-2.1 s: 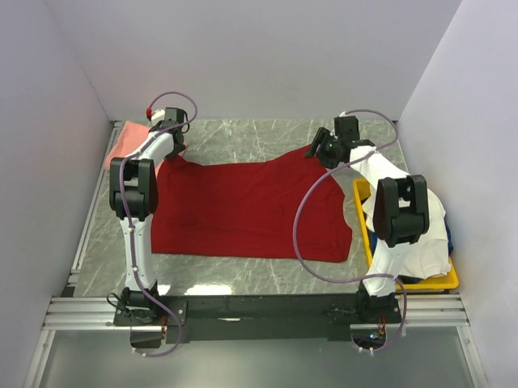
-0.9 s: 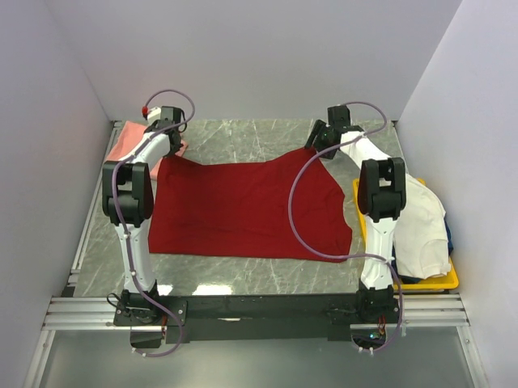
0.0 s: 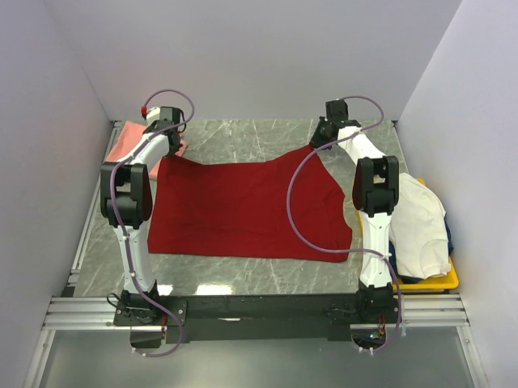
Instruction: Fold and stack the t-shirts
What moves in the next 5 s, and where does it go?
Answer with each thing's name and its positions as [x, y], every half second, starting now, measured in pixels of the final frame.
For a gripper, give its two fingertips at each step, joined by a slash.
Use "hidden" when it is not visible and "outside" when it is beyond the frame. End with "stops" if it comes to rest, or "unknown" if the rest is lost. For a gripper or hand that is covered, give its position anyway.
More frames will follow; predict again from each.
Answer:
dark red t-shirt: [251, 209] [251, 209] [250, 206] [249, 212] [249, 219] stops
robot's left gripper: [168, 153]/[168, 153] [168, 154]/[168, 154] [166, 152]/[166, 152] [162, 162]/[162, 162] [161, 185]/[161, 185] [157, 194]/[157, 194] [154, 205]/[158, 200] [154, 197]/[161, 189] [152, 202]/[159, 191] [151, 203]/[159, 192] [152, 206]/[159, 196]
robot's right gripper: [311, 145]/[313, 146] [316, 152]/[316, 152] [328, 149]/[328, 149] [333, 171]/[333, 171] [331, 193]/[331, 193] [333, 205]/[333, 205] [330, 210]/[337, 215] [303, 177]/[312, 181] [288, 181]/[296, 183] [289, 183]/[289, 183] [294, 189]/[294, 189]

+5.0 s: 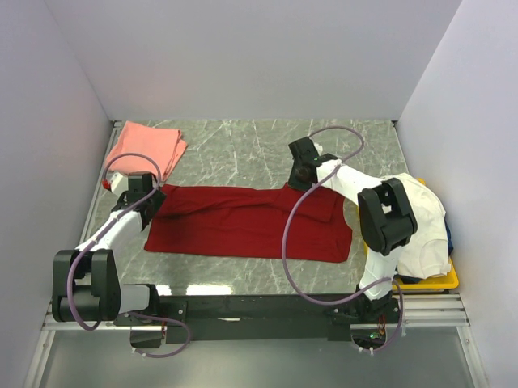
robot's left gripper: [152, 207]/[159, 197] [152, 207]/[159, 197] [152, 207]/[159, 197] [152, 207]/[159, 197] [152, 211]/[158, 201] [155, 219]/[161, 209] [157, 211]/[158, 209] [153, 192]/[153, 192] [151, 205]/[151, 205] [147, 202]/[154, 188] [226, 204]/[240, 200]
robot's right gripper: [293, 188]/[293, 188] [284, 182]/[289, 184] [289, 185]/[289, 185] [289, 193]/[289, 193] [281, 218]/[281, 218] [279, 224]/[279, 224] [279, 223]/[279, 223] [282, 222]/[282, 222] [277, 232]/[277, 232] [277, 224]/[288, 228] [316, 199]/[326, 204]

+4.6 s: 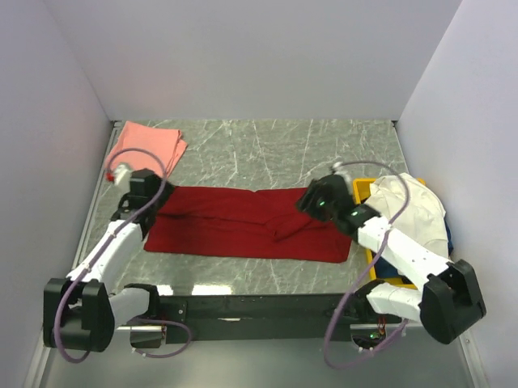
robot's left gripper: [159, 197]/[169, 184] [244, 211]/[259, 209] [270, 225]/[284, 226] [274, 231]/[284, 233] [277, 233]/[277, 233] [273, 232]/[273, 232] [271, 228]/[271, 228] [264, 229]/[274, 231] [243, 210]/[246, 210] [222, 226]/[223, 226] [228, 240]/[229, 239]
robot's right gripper: [295, 205]/[306, 210] [313, 203]/[324, 208] [309, 202]/[318, 206] [309, 202]/[317, 206] [312, 207]/[312, 207] [319, 211]/[319, 211] [321, 226]/[321, 226] [319, 240]/[323, 243] [314, 229]/[321, 233] [310, 227]/[316, 231] [304, 205]/[310, 208]

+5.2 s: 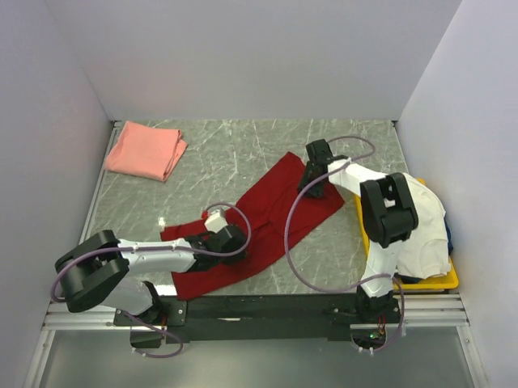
dark red t-shirt: [256, 228] [254, 227] [254, 227] [253, 227] [250, 224] [239, 202] stops
robot's left gripper: [243, 253]/[245, 252] [250, 210]/[261, 205] [253, 160]/[268, 162] [256, 163]/[269, 167] [263, 160]/[263, 160] [205, 141]/[210, 138] [204, 136]/[218, 128] [202, 201]/[212, 195] [188, 245]/[195, 239] [188, 265]/[194, 258] [199, 271]/[199, 271]
robot's right gripper: [300, 193]/[306, 196] [293, 172]/[302, 175] [312, 186]/[323, 191] [315, 199]/[324, 205] [313, 183]/[317, 186] [302, 143]/[315, 150] [292, 184]/[305, 189] [281, 241]/[294, 242] [272, 261]/[284, 261] [270, 267]/[278, 268] [276, 269]/[276, 269]

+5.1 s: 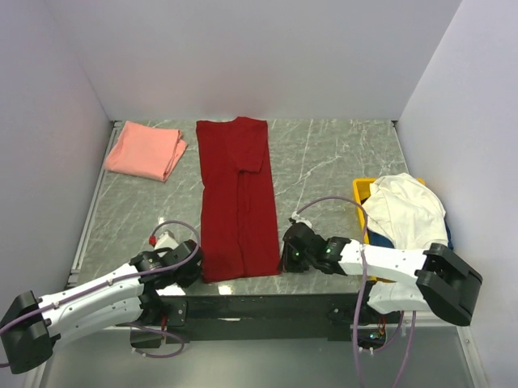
robot's left gripper: [201, 273]/[201, 273] [216, 278]/[219, 277] [208, 251]/[224, 242] [190, 166]/[199, 160] [207, 157]/[212, 154] [209, 155]/[213, 153] [206, 153]/[211, 151] [204, 151]/[212, 147] [209, 132]/[218, 126] [201, 214]/[208, 209] [200, 255]/[208, 249]
robot's right gripper: [279, 268]/[279, 268] [284, 268]/[284, 268] [285, 262]/[291, 262] [254, 257]/[260, 256] [247, 261]/[254, 260] [247, 271]/[247, 271] [250, 275]/[250, 275] [250, 279]/[255, 278] [271, 254]/[281, 254] [290, 268]/[298, 269] [285, 269]/[291, 270]

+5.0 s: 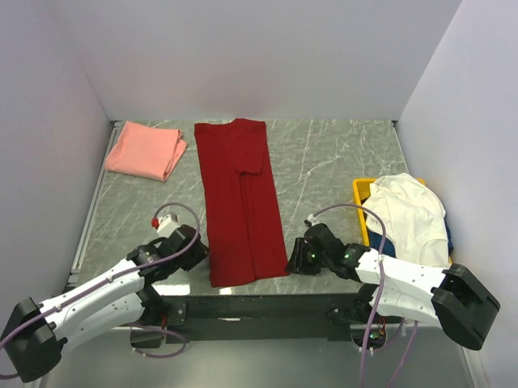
dark red t-shirt: [240, 201] [240, 201] [240, 201] [240, 202] [241, 203] [240, 201] [238, 193] [237, 184] [236, 179] stops
robot's left gripper: [201, 257]/[208, 251] [204, 276]/[212, 270] [215, 281]/[217, 280] [220, 275]/[220, 275] [217, 274]/[217, 274] [218, 289]/[218, 289] [221, 245]/[221, 245] [215, 204]/[215, 204] [210, 194]/[210, 194] [199, 187]/[212, 177] [213, 188]/[214, 187]
robot's right gripper: [286, 269]/[291, 270] [286, 271]/[290, 271] [286, 271]/[288, 271] [284, 259]/[284, 259] [293, 257]/[293, 257] [297, 273]/[297, 273] [282, 233]/[282, 233] [273, 189]/[273, 189] [272, 176]/[272, 176] [268, 164]/[277, 167] [259, 182]/[268, 184]

